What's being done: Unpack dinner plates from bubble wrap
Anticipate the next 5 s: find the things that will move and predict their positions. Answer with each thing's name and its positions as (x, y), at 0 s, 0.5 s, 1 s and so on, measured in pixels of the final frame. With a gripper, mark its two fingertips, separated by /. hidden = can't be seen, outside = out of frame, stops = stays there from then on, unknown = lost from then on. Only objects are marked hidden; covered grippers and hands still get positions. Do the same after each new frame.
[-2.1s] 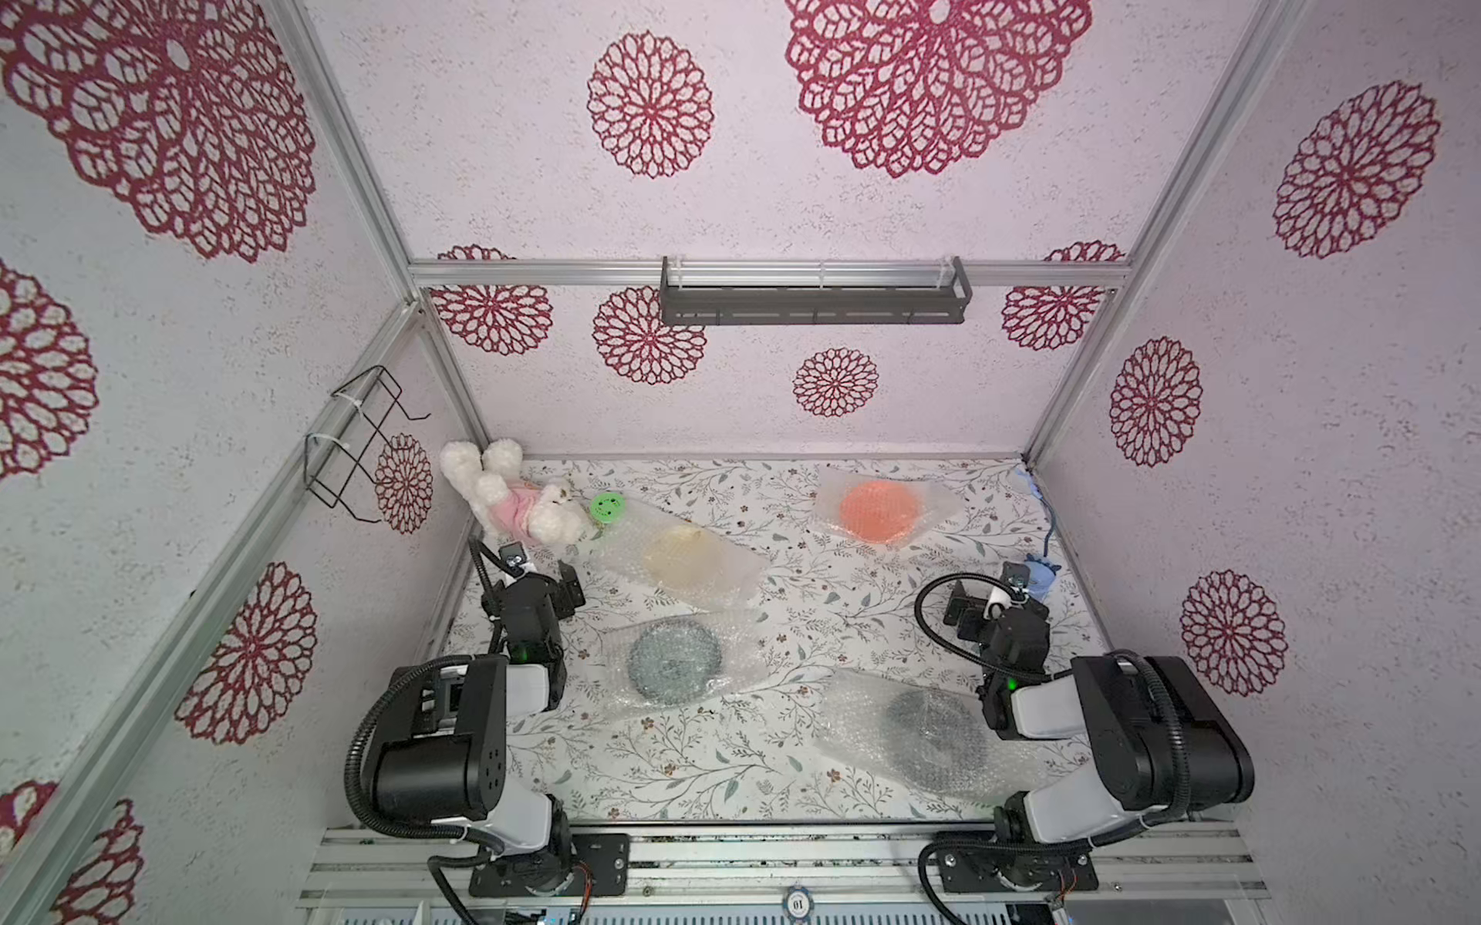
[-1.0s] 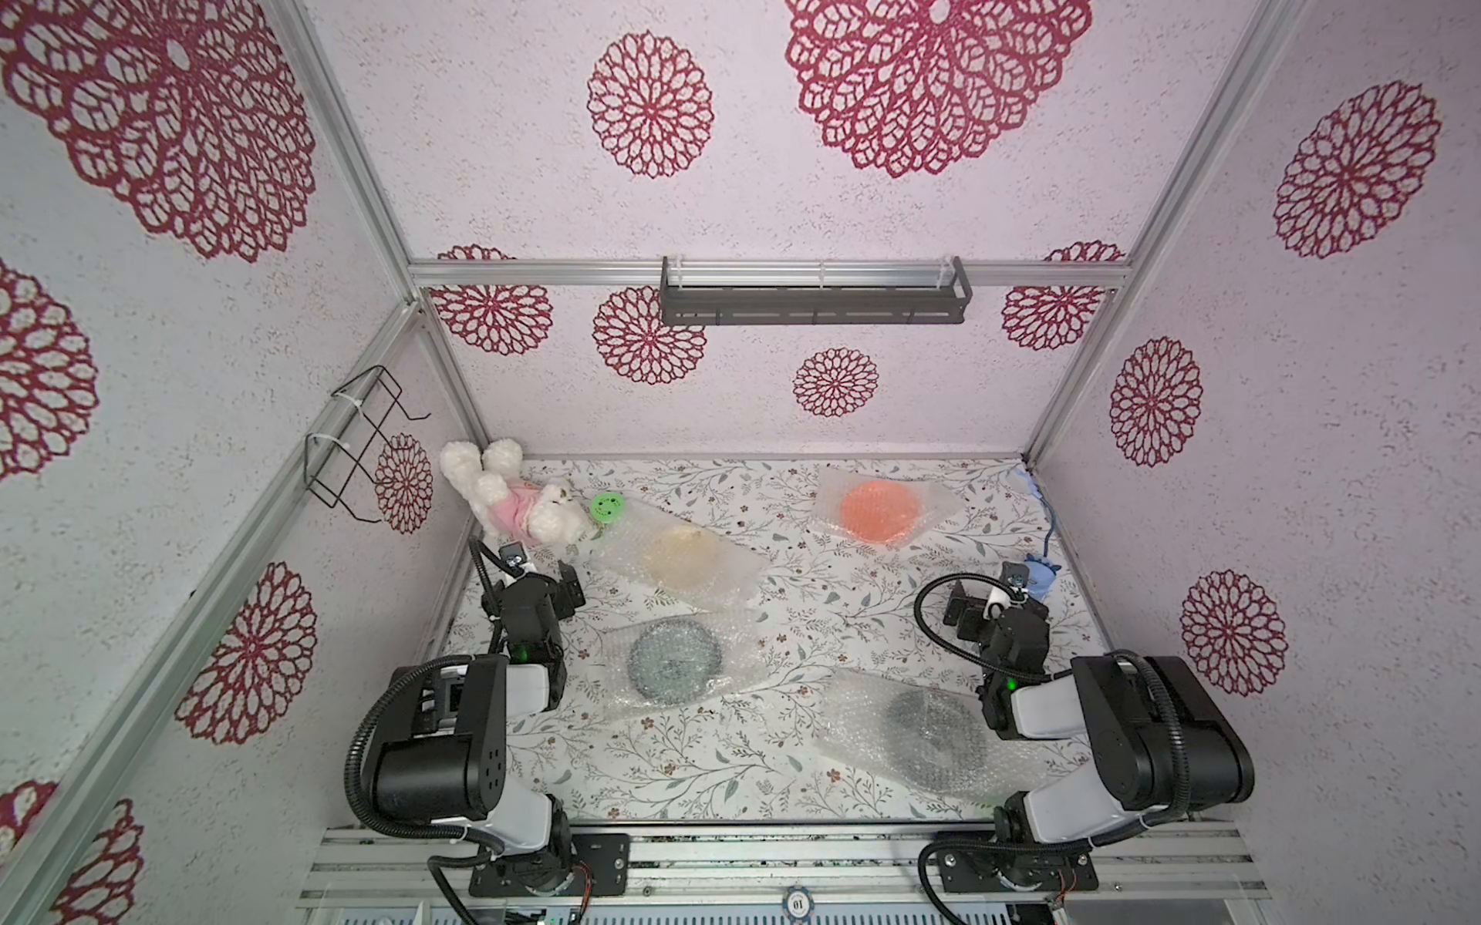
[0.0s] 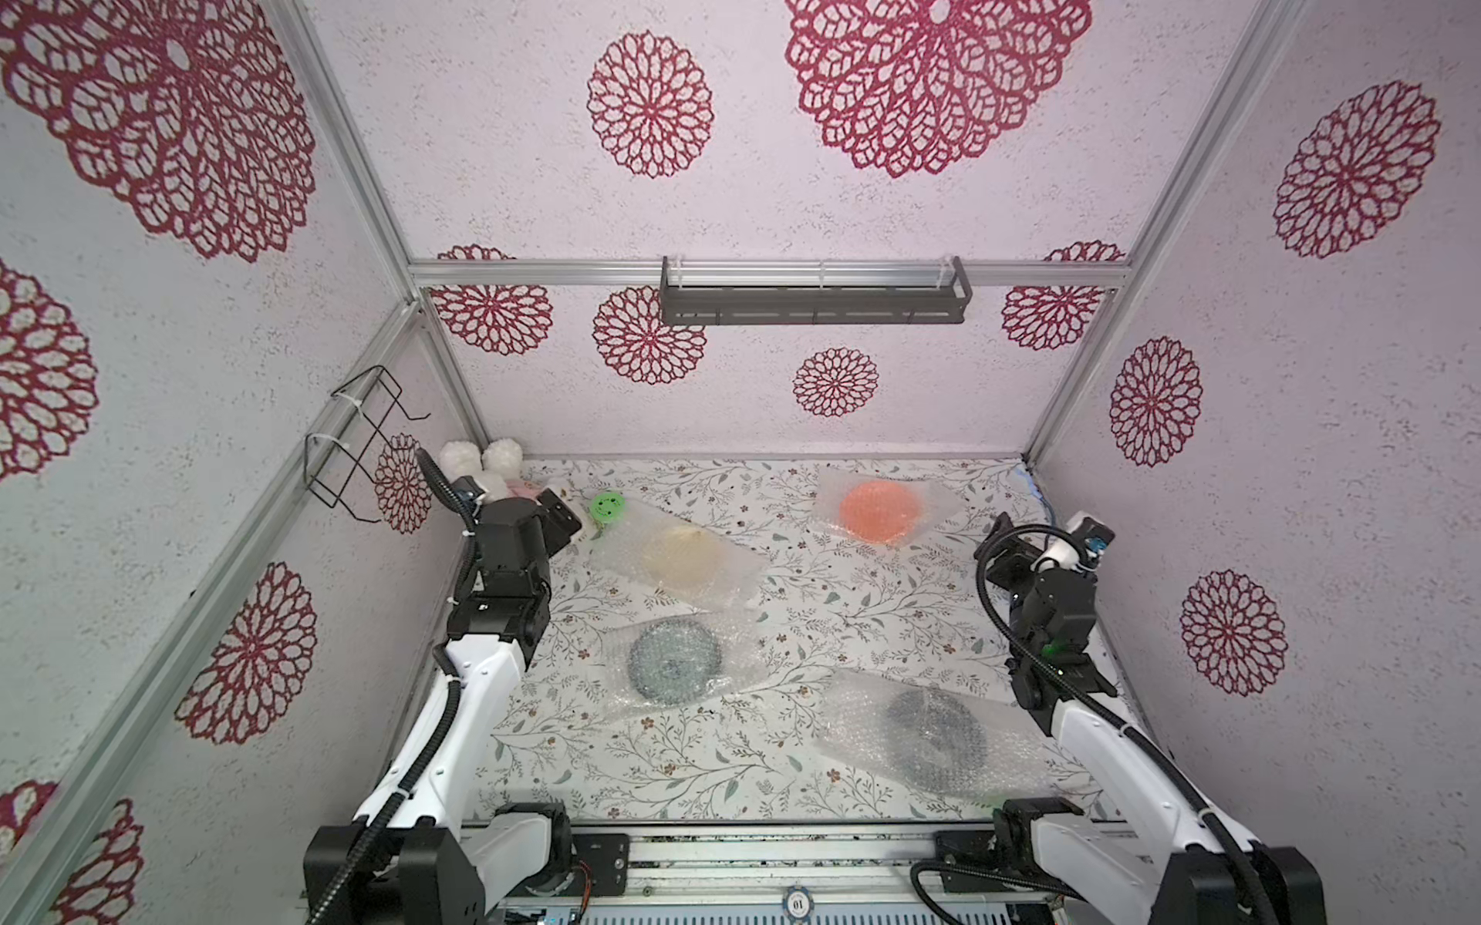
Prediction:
dark gray plate in bubble wrap: (930, 738) (930, 738) (930, 738) (923, 728) (881, 685) (868, 667) (865, 664) (863, 664) (847, 666) (829, 671) (831, 671)
blue-green plate in bubble wrap: (673, 659) hidden (673, 659) (673, 659) (673, 659) (673, 659) (673, 659) (655, 649) (632, 641) hidden (632, 629)
robot's left gripper: (493, 531)/(544, 491) (738, 652)/(791, 659) (831, 685)/(861, 692) (851, 685)/(852, 685) (814, 605)/(818, 605) (778, 590)/(828, 584) (785, 713)/(841, 716) (744, 677)/(796, 666) (709, 618)/(752, 596) (764, 669)/(815, 666) (763, 679)/(812, 669)
robot's right gripper: (1001, 516)/(1059, 546) (946, 580)/(991, 612) (928, 586)/(970, 615) (924, 586)/(966, 615) (918, 593)/(961, 620) (906, 586)/(946, 614) (893, 603)/(928, 633) (888, 618)/(923, 647) (858, 647)/(891, 674) (876, 616)/(912, 644) (844, 657)/(876, 682)

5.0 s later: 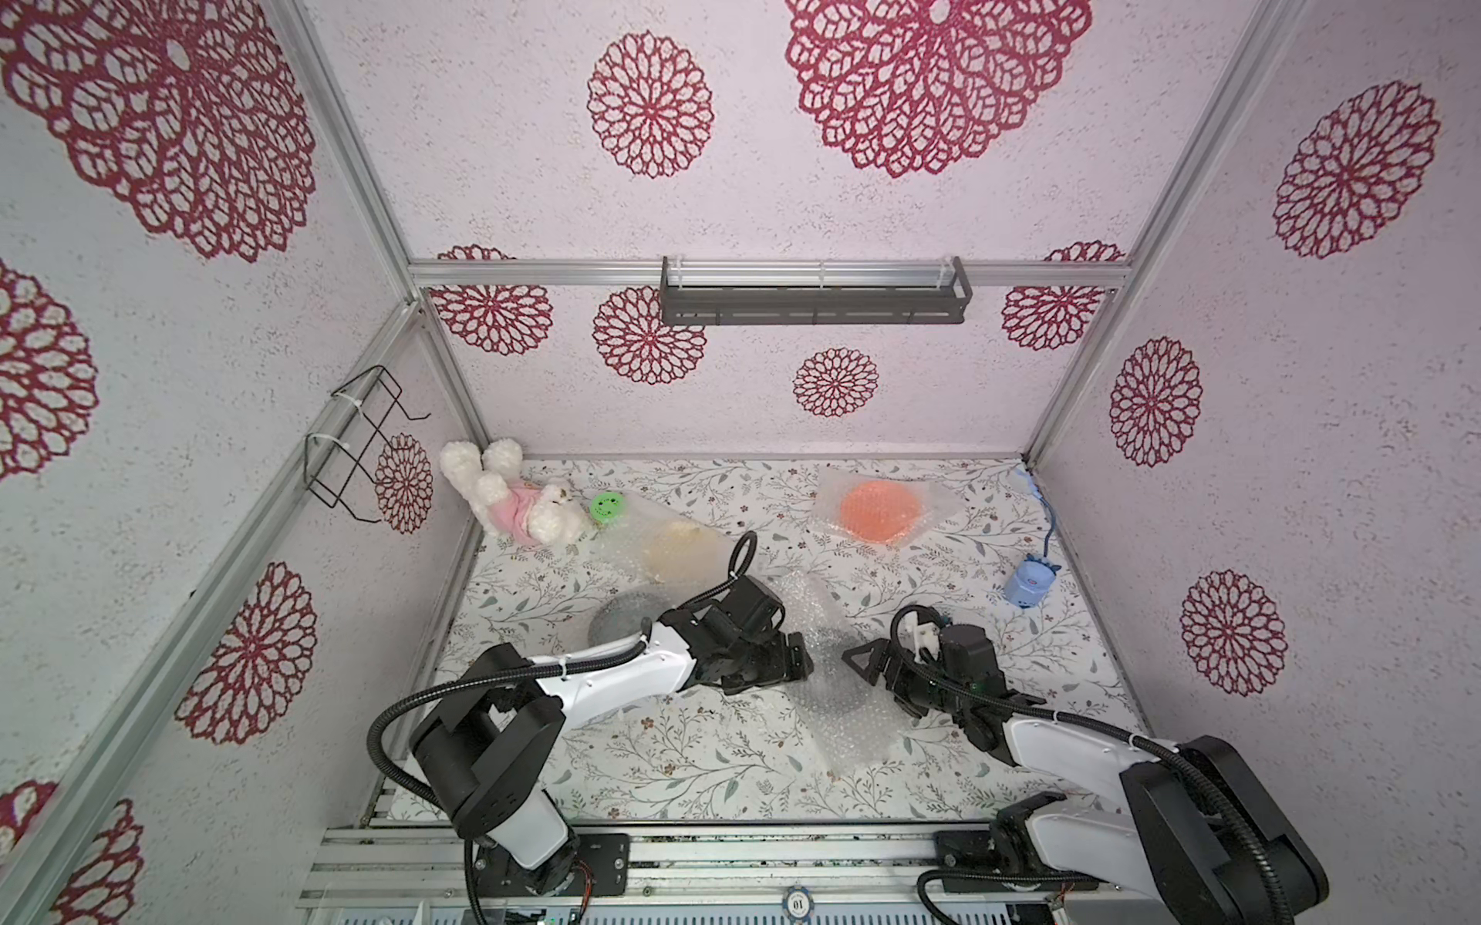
dark gray plate in bubble wrap: (831, 671) (784, 659) (784, 659) (784, 659) (783, 660) (773, 664) (765, 663) (764, 660) (770, 647) (779, 627) (791, 611)
robot's left gripper: (763, 679)/(812, 669) (711, 636)/(762, 618) (771, 696)/(796, 694) (766, 723)/(787, 720) (759, 681)/(803, 676) (747, 657)/(803, 659) (776, 654)/(835, 675) (782, 666)/(820, 686) (770, 660)/(787, 670) (784, 652)/(787, 654) (817, 608)/(822, 608)
robot's right gripper: (844, 656)/(876, 682) (803, 663)/(834, 685) (831, 652)/(859, 670) (815, 653)/(839, 668) (804, 644)/(826, 657) (793, 652)/(809, 669) (882, 597)/(907, 626) (903, 605)/(933, 634) stops

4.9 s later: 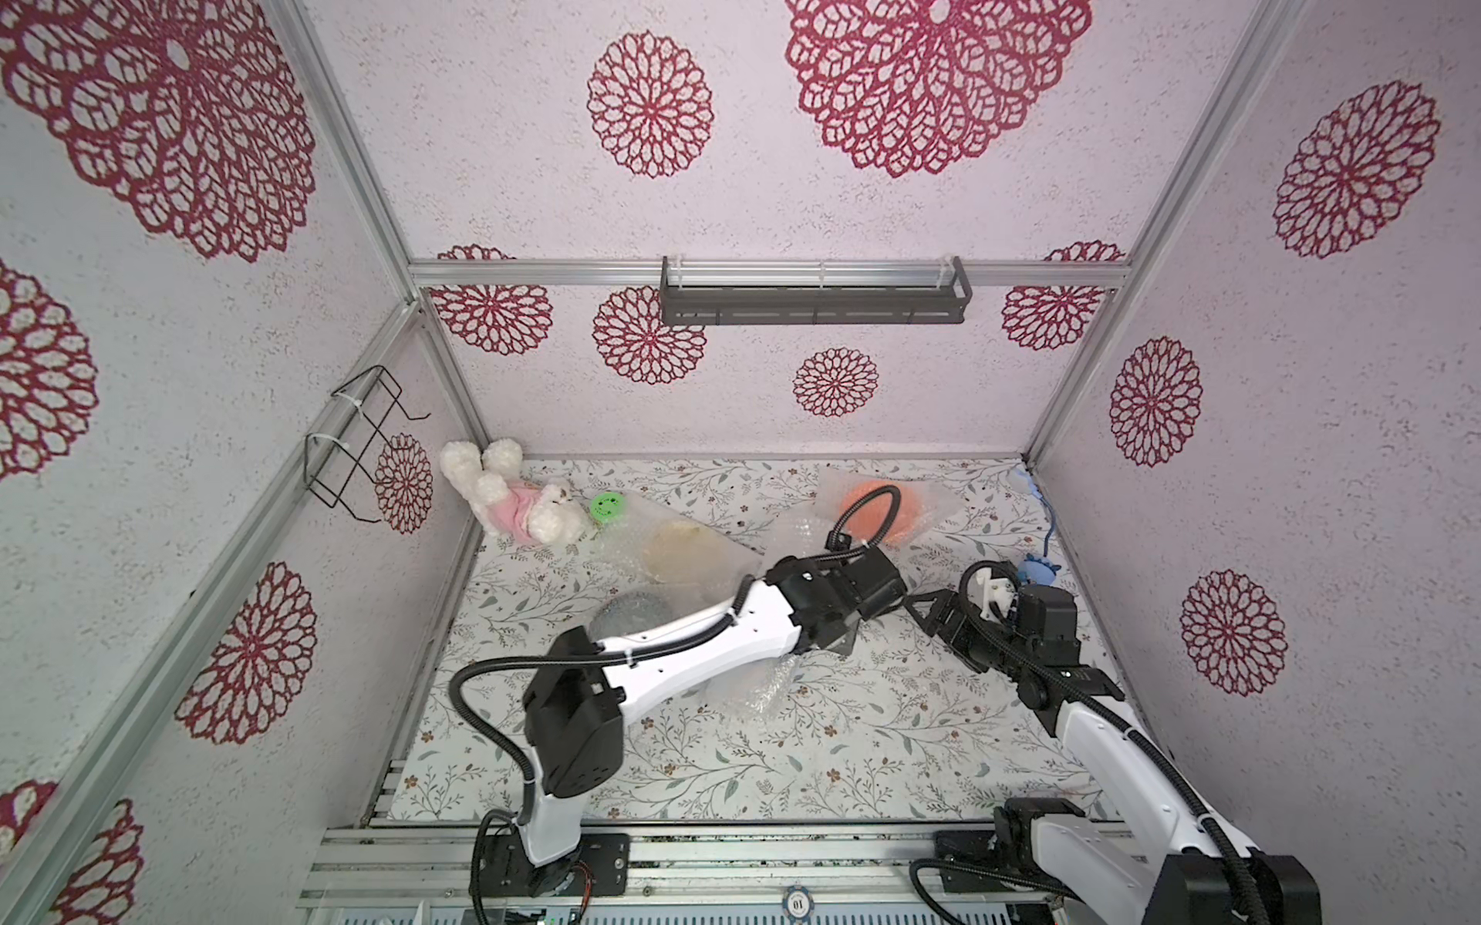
dark gray plate in bubble wrap: (787, 613) (796, 614) (789, 630) (782, 643) (773, 651) (760, 659) (759, 659) (759, 659) (766, 655) stops
robot's left gripper: (812, 618)/(816, 620) (825, 605)/(829, 604) (799, 607)/(802, 606) (780, 616)/(782, 614) (751, 634)/(764, 622) (702, 655)/(735, 635) (749, 673)/(757, 670) (748, 709)/(753, 708) (750, 710)/(753, 708) (754, 708)/(757, 707) (752, 705)/(767, 699)
robot's right gripper: (905, 602)/(937, 629) (904, 601)/(937, 627) (888, 611)/(924, 632) (847, 642)/(888, 654) (818, 658)/(855, 662) (793, 666)/(828, 662) (780, 680)/(806, 674) (792, 677)/(803, 674) (803, 667)/(806, 667) (831, 668)/(833, 668) (849, 653)/(869, 654)

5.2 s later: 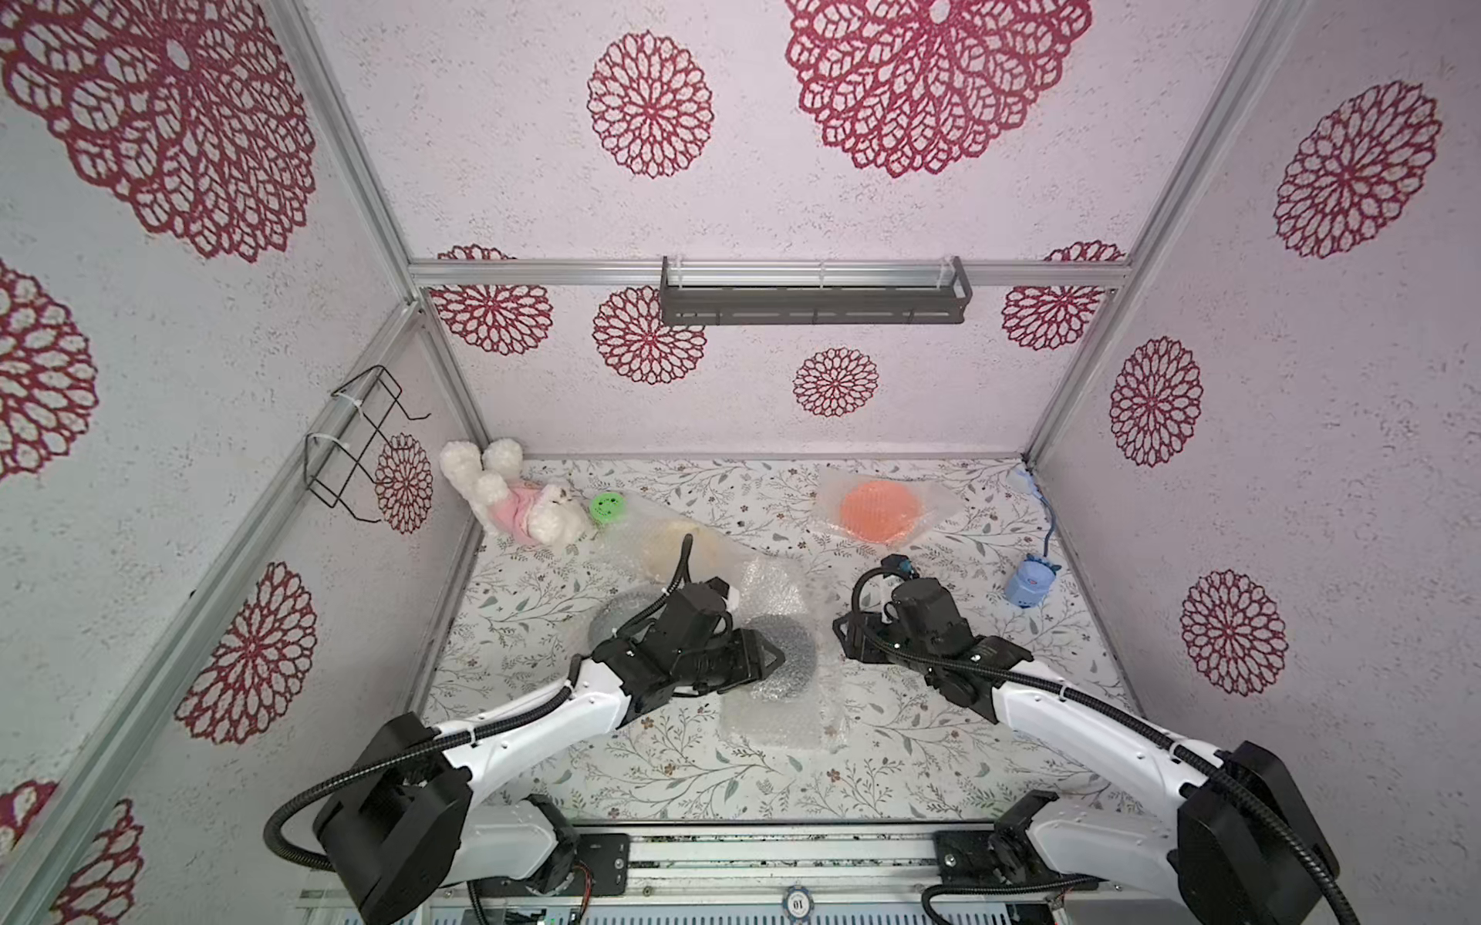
dark gray plate in bubble wrap: (773, 654) (773, 654) (773, 652) (775, 648) (775, 639) (786, 631) (850, 620) (915, 608) (858, 635) (819, 643) (805, 641)
robot's left gripper: (760, 669)/(783, 661) (741, 665)/(761, 655) (732, 683)/(751, 672) (737, 680)/(755, 670) (740, 678)/(758, 670) (742, 681)/(760, 672) (703, 633)/(742, 621) (687, 653)/(730, 641) (664, 673)/(706, 658) (655, 680)/(695, 660) (666, 676)/(708, 654)
robot's right gripper: (835, 628)/(868, 630) (786, 645)/(822, 652) (783, 649)/(816, 657) (789, 636)/(816, 645) (788, 635)/(805, 640) (788, 631)/(791, 631) (832, 605)/(836, 605) (933, 599)/(939, 599) (831, 643)/(835, 641) (771, 662)/(795, 650) (754, 598)/(804, 593)

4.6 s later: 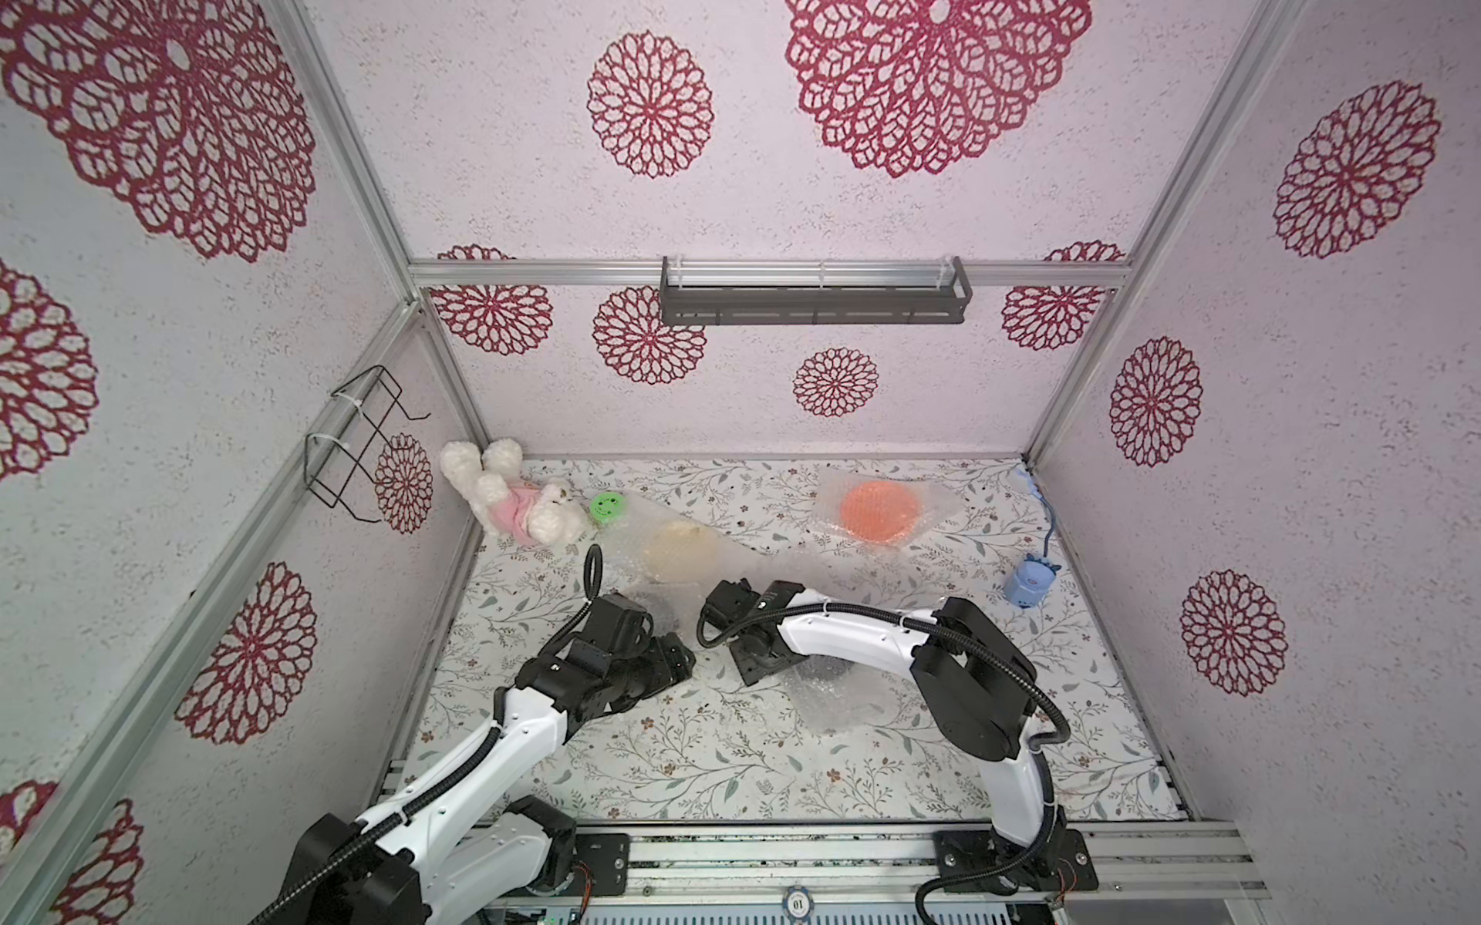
robot's left gripper: (653, 681)/(694, 659) (681, 677)/(725, 658) (761, 653)/(805, 643) (756, 666)/(798, 655) (759, 646)/(803, 643) (767, 684)/(806, 683) (769, 689)/(806, 686) (765, 695)/(803, 691) (774, 693)/(810, 688) (758, 686)/(799, 680) (759, 683)/(809, 691)
robot's right gripper: (755, 667)/(788, 651) (791, 575)/(840, 577) (867, 621)/(910, 642) (901, 616)/(934, 649) (904, 613)/(941, 641) (849, 648)/(871, 657) (845, 662)/(858, 667) (850, 659)/(851, 659) (870, 647)/(873, 648) (862, 660)/(865, 660) (864, 657)/(893, 666)

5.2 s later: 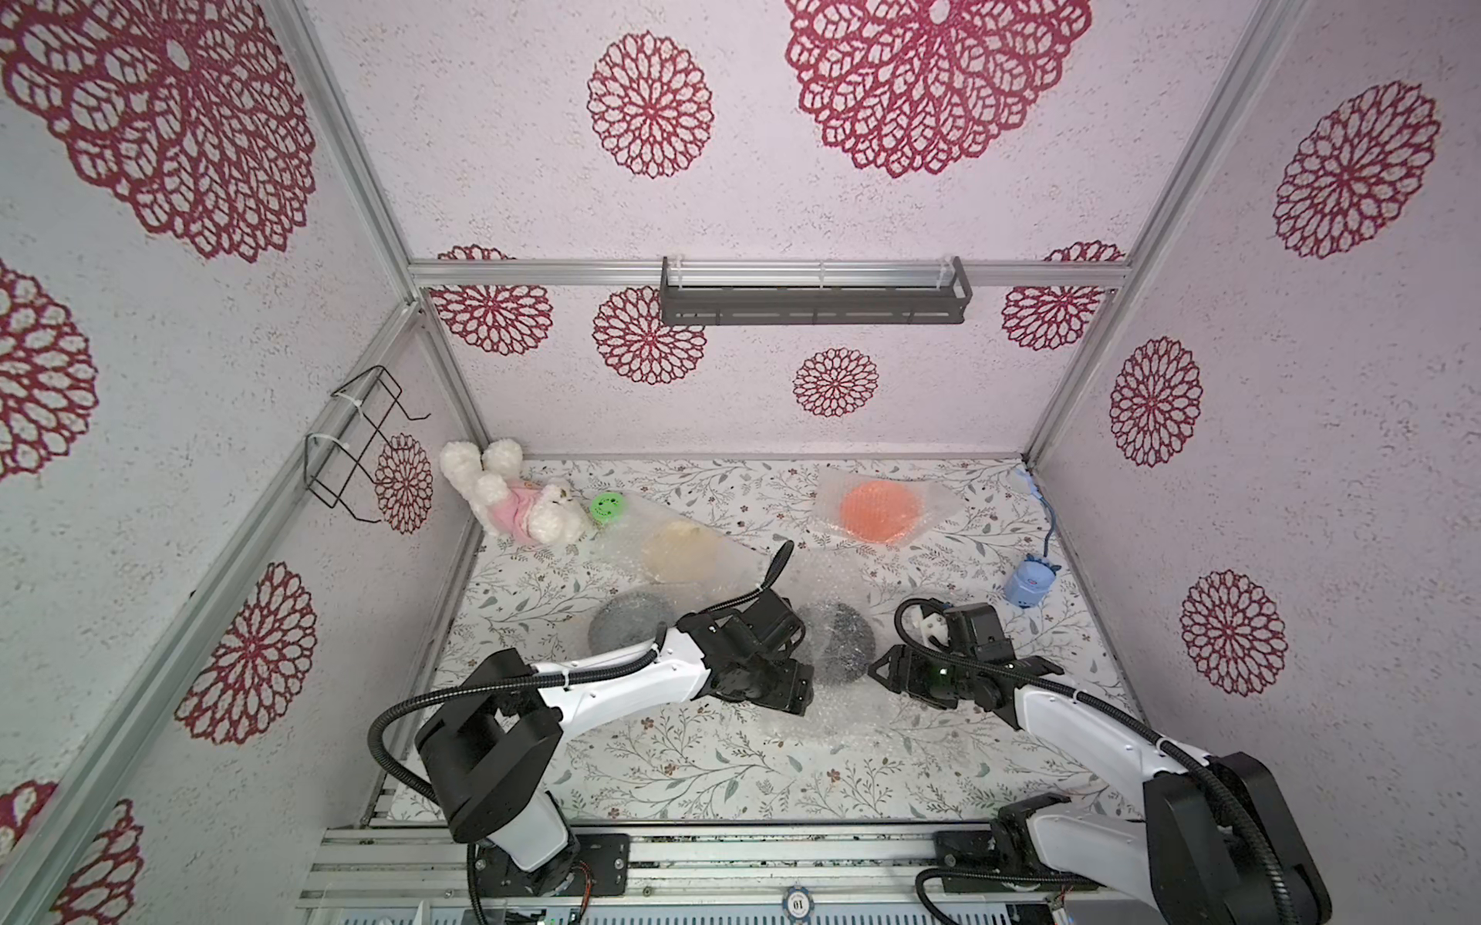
dark gray plate in bubble wrap: (831, 643) (831, 643) (831, 641) (833, 634) (876, 607) (903, 601) (880, 624) (864, 633) stops
robot's left gripper: (763, 688)/(811, 699) (783, 675)/(818, 675) (788, 674)/(821, 674) (790, 674)/(823, 671) (754, 644)/(795, 636) (726, 663)/(770, 655) (715, 667)/(759, 658) (704, 682)/(748, 670) (702, 679)/(745, 665) (733, 668)/(777, 660) (841, 665)/(882, 665)
robot's right gripper: (868, 672)/(896, 683) (856, 645)/(877, 655) (848, 642)/(860, 650) (863, 641)/(865, 643) (911, 604)/(915, 605) (959, 586)/(964, 586) (906, 607)/(917, 605) (844, 626)/(865, 622) (796, 653)/(846, 641) (855, 589)/(907, 599) (911, 646)/(942, 668)

